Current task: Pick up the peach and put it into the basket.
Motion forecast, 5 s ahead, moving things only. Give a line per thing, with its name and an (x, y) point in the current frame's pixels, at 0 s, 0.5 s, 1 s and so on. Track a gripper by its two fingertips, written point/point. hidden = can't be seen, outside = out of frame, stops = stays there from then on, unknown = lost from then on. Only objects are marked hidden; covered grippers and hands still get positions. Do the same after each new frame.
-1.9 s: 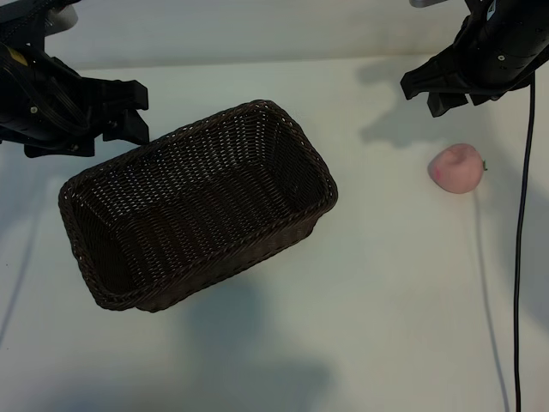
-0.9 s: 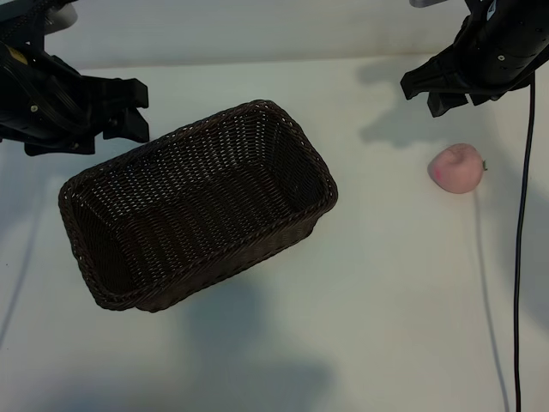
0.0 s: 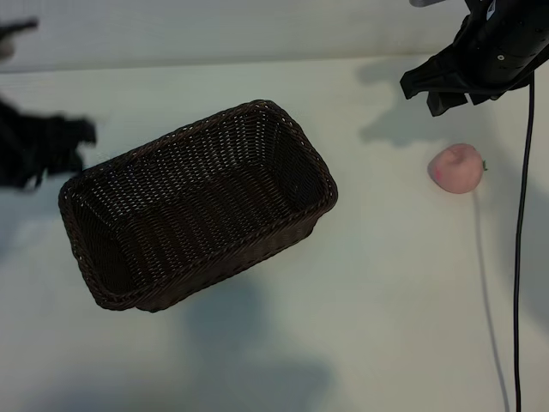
dark brown wicker basket: (198, 206) (198, 206) (198, 206) (198, 206) (212, 231) (217, 239) (221, 232) (227, 200) (235, 169) (248, 154) (271, 160)
robot's left gripper: (21, 185)/(73, 174) (25, 243)/(74, 226) (71, 249)/(114, 232) (91, 256)/(131, 240) (103, 252)/(125, 242) (107, 251)/(128, 242) (113, 227)/(129, 220) (122, 202)/(136, 194) (127, 164)/(140, 156) (150, 147)/(163, 140) (183, 152)/(195, 146)
robot's right gripper: (433, 109)/(469, 100) (433, 109)/(469, 99) (432, 108)/(468, 98) (427, 97)/(463, 87) (419, 74)/(455, 65) (405, 56)/(440, 49) (407, 68)/(443, 61) (410, 79)/(446, 72) (432, 106)/(469, 99) stops

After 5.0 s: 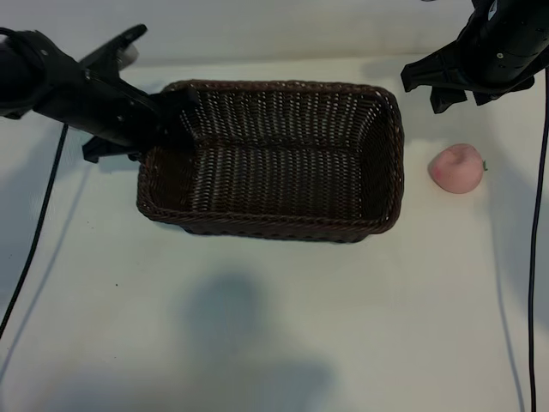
pink peach: (456, 168) (456, 168) (456, 168) (456, 168) (456, 168) (456, 168) (456, 168) (458, 169) (459, 170) (468, 145) (462, 114)
robot's left gripper: (182, 151)/(195, 144) (182, 151)/(195, 144) (162, 145)/(199, 129) (112, 104)/(154, 92) (131, 102)/(175, 96) (116, 106)/(162, 103) stops
robot's right gripper: (436, 107)/(473, 100) (436, 107)/(473, 100) (436, 107)/(473, 100) (434, 115)/(471, 109) (436, 124)/(474, 119) (436, 127)/(474, 121) (456, 130)/(493, 127) (439, 161)/(472, 158) (449, 175)/(453, 175) (467, 142)/(470, 142) (477, 105)/(480, 105)

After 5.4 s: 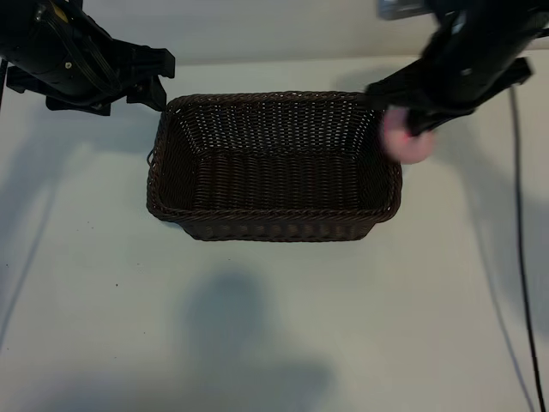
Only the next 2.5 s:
pink peach: (407, 135) (332, 157) (315, 179) (309, 197) stops
robot's right gripper: (408, 130)/(411, 129) (331, 144)/(333, 143) (311, 171)/(319, 168) (300, 149)/(338, 135) (397, 125)/(436, 116) (415, 125)/(454, 116)

